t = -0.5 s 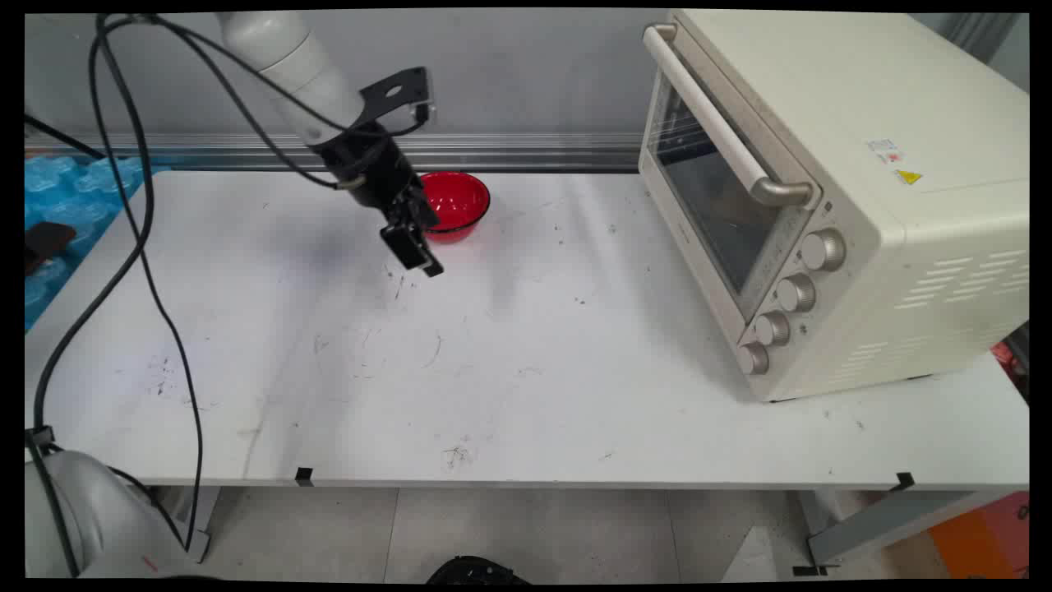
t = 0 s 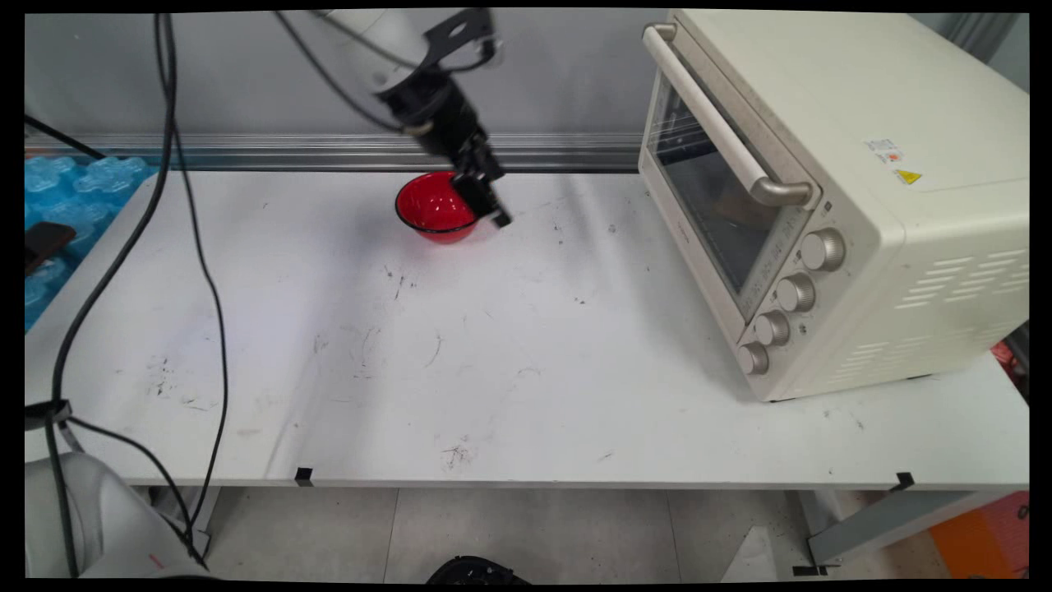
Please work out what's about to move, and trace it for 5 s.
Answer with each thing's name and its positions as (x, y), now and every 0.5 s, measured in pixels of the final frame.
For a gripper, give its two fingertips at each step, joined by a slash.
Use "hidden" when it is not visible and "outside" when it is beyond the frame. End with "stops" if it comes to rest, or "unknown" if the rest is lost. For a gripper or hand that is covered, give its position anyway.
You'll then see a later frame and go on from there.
black robot gripper: (501, 224)/(506, 217) (560, 171)/(565, 165) (618, 119)/(623, 112) (656, 90)/(661, 84) (679, 86)/(683, 79) (696, 83)/(699, 76) (711, 82)/(715, 75) (719, 91)/(722, 84) (721, 100)/(724, 93) (713, 109)/(716, 102) (696, 121)/(699, 115)

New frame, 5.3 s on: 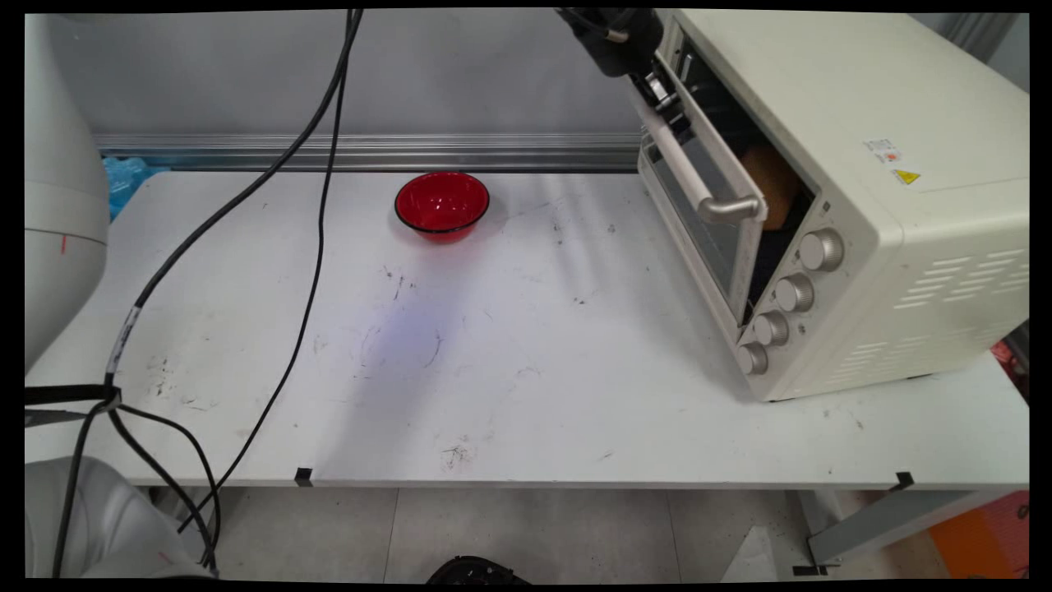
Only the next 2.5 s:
toaster oven glass door with handle: (692, 178) (678, 185) (666, 191) (654, 197) (645, 202) (639, 207)
black robot gripper: (681, 133)/(684, 127) (656, 155)/(659, 147) (628, 166)/(631, 158) (606, 175)/(611, 168) (590, 184)/(595, 178) (581, 193)/(586, 187)

